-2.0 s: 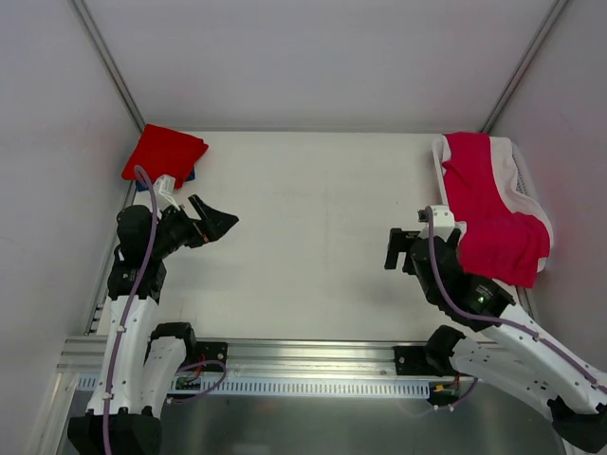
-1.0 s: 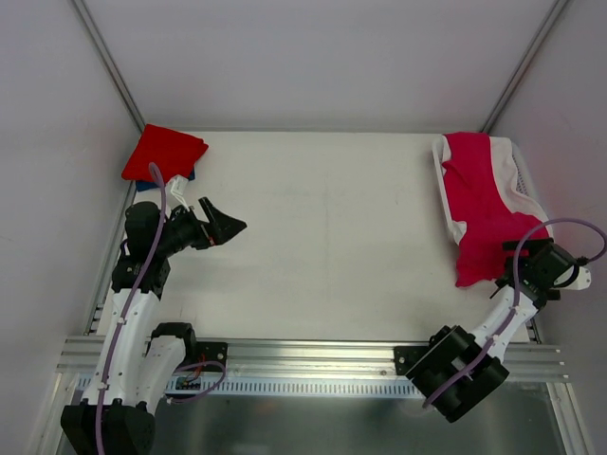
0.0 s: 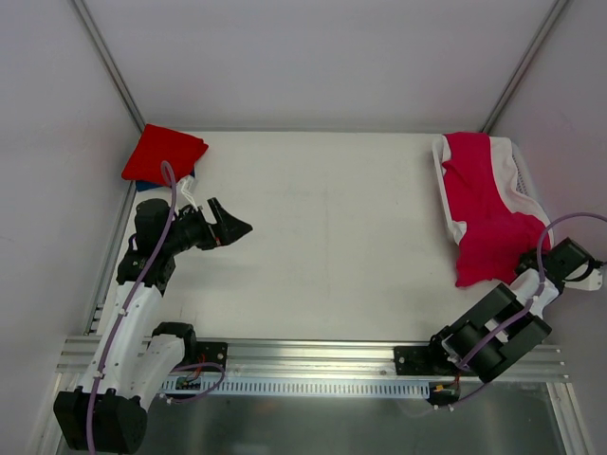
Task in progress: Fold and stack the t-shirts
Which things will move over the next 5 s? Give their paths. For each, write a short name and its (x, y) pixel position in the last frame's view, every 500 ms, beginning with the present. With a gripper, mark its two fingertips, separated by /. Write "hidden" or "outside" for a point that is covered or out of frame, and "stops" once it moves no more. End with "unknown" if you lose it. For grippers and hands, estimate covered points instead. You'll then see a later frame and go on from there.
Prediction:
magenta t-shirt: (487, 220) (487, 220) (450, 208) (411, 196) (345, 234) (322, 236) (314, 240) stops
robot's left gripper: (230, 230)/(251, 225) (230, 231)/(251, 226) (227, 229)/(249, 225) (218, 228)/(242, 224) (206, 228)/(233, 223) (183, 218)/(212, 210) (202, 227)/(229, 218) (239, 235)/(265, 226) (245, 228)/(269, 218) (322, 260)/(343, 263) (332, 283)/(354, 288)
robot's right gripper: (526, 260)/(526, 262) (520, 248)/(520, 248) (448, 170)/(448, 170) (289, 230)/(289, 230) (242, 272)/(242, 272) (212, 228)/(220, 224) (268, 183)/(299, 177) (316, 211)/(349, 208) (338, 214)/(358, 216) (342, 224)/(363, 227) (354, 231)/(376, 235)

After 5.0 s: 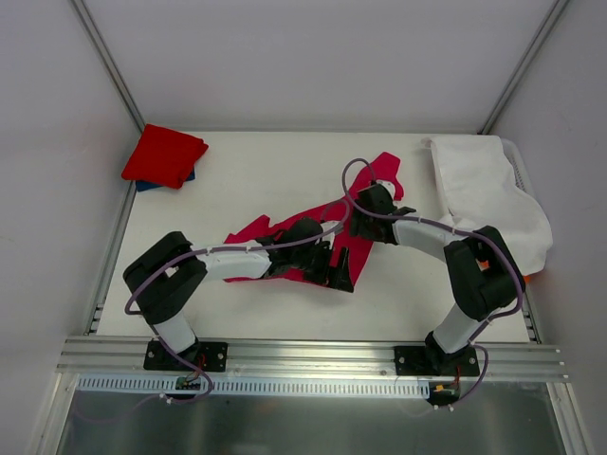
magenta t-shirt: (316, 237) (316, 236) (316, 236) (316, 236) (316, 236) (316, 236) (316, 236) (316, 236) (315, 237) (300, 243) (262, 255)
robot's left gripper: (332, 283)/(353, 289) (322, 265)/(347, 270) (313, 252)/(337, 256) (330, 253)/(349, 256) (325, 257)/(342, 260) (318, 261)/(334, 263) (321, 263)/(330, 265) (325, 264)/(326, 264) (323, 264)/(323, 264) (306, 230)/(306, 230) (273, 234)/(273, 235)

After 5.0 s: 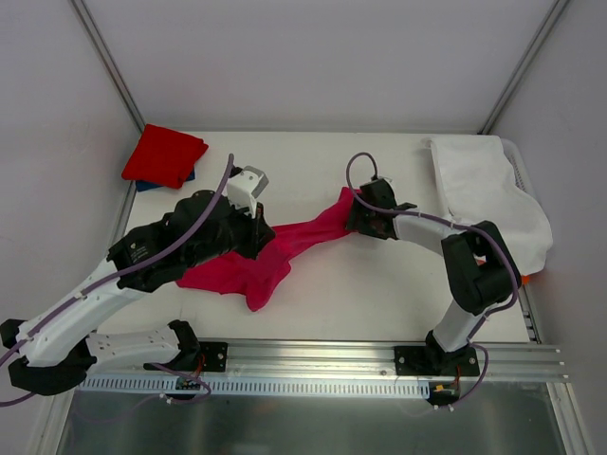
magenta t-shirt: (262, 255) (265, 257) (260, 265) (262, 275) stops
robot's left gripper: (275, 233)/(275, 233) (246, 253)/(247, 253) (243, 268)/(243, 268) (254, 286)/(254, 286) (256, 289)/(256, 289) (261, 289)/(261, 289) stops
robot's right gripper: (350, 226)/(370, 231) (350, 176)/(374, 183) (344, 204)/(368, 210) (342, 231)/(365, 235) (346, 225)/(370, 229) (372, 212)/(394, 220) (358, 206)/(378, 214) (332, 195)/(353, 201) (332, 209)/(354, 214) (340, 220)/(352, 222) (345, 222)/(345, 222)

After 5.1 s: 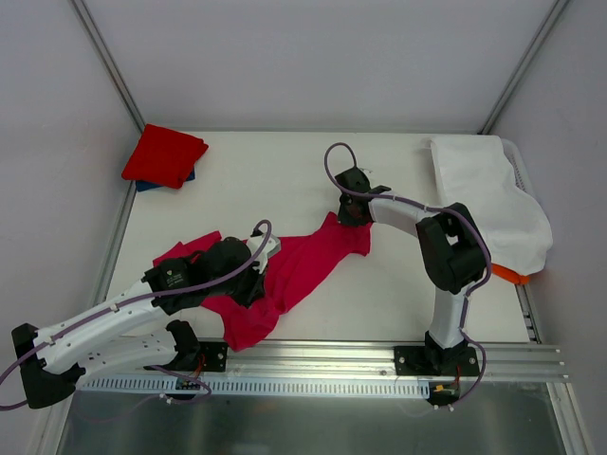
magenta t-shirt: (259, 275) (261, 274) (270, 268) (275, 266) (275, 266) (275, 266) (275, 266) (275, 266) (275, 266) (271, 266) (331, 248)
robot's left gripper: (264, 292)/(264, 292) (264, 292)/(264, 292) (264, 292)/(264, 292) (264, 292)/(264, 293) (263, 292)/(263, 292) (263, 291)/(263, 292) (263, 291)/(263, 292) (263, 291)/(263, 291) (263, 291)/(264, 291) (263, 279)/(263, 279) (255, 238)/(255, 239)
robot's right gripper: (345, 222)/(345, 222) (349, 223)/(349, 223) (363, 200)/(363, 200) (350, 222)/(381, 226) (299, 203)/(325, 204) (334, 218)/(359, 219) (345, 217)/(365, 220) (359, 222)/(359, 222) (371, 210)/(371, 210) (399, 196)/(399, 196) (449, 188)/(449, 188)

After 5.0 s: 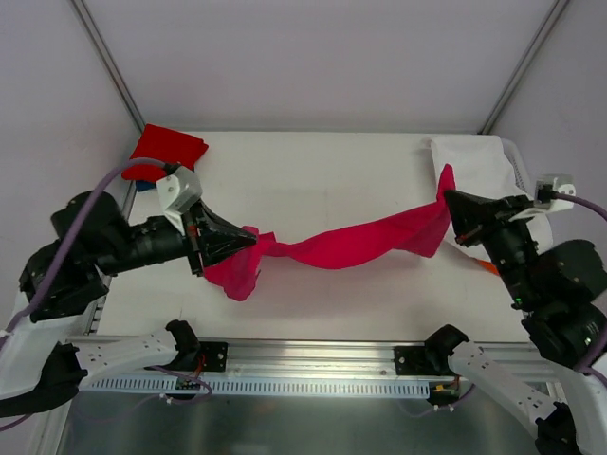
magenta t-shirt: (332, 243) (321, 305) (351, 322) (354, 308) (345, 293) (336, 255) (337, 240) stops
robot's left gripper: (258, 237)/(259, 237) (204, 259)/(204, 260) (163, 282)/(163, 283) (306, 214)/(306, 214) (280, 198)/(280, 199) (270, 160)/(270, 160) (249, 137)/(271, 154) (227, 121)/(258, 132) (237, 172)/(263, 172) (246, 171)/(269, 169) (248, 168)/(268, 164)
robot's right gripper: (447, 189)/(447, 189) (472, 204)/(472, 204) (570, 246)/(570, 246) (438, 190)/(438, 190) (409, 189)/(409, 189) (398, 167)/(398, 167) (410, 156)/(437, 162) (423, 171)/(453, 181) (417, 197)/(449, 208) (415, 203)/(448, 214) (417, 204)/(451, 215)

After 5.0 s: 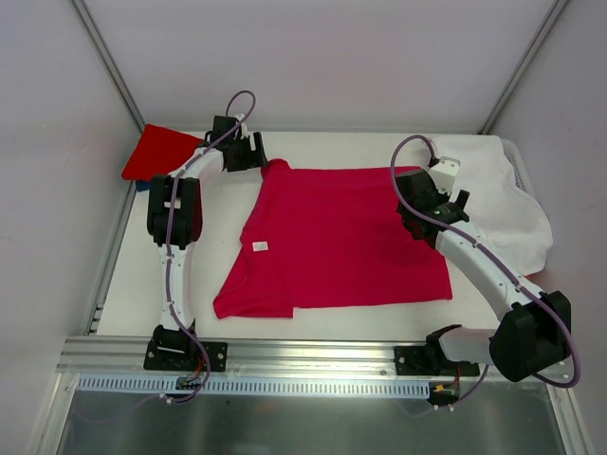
magenta t-shirt: (337, 242) (337, 242) (337, 242) (335, 240) (330, 232) (329, 227) stops
robot's left gripper: (248, 168)/(268, 164) (251, 165)/(267, 161) (267, 166)/(277, 164) (277, 169)/(278, 169) (271, 152)/(271, 152) (254, 119)/(268, 141) (219, 124)/(251, 134) (236, 220)/(263, 215) (242, 225)/(264, 216) (234, 222)/(251, 216) (234, 215)/(239, 212)
robot's right gripper: (417, 204)/(451, 215) (417, 202)/(450, 214) (416, 202)/(450, 214) (416, 202)/(450, 214) (414, 203)/(447, 214) (412, 204)/(445, 215) (408, 207)/(441, 217) (408, 209)/(441, 220) stops

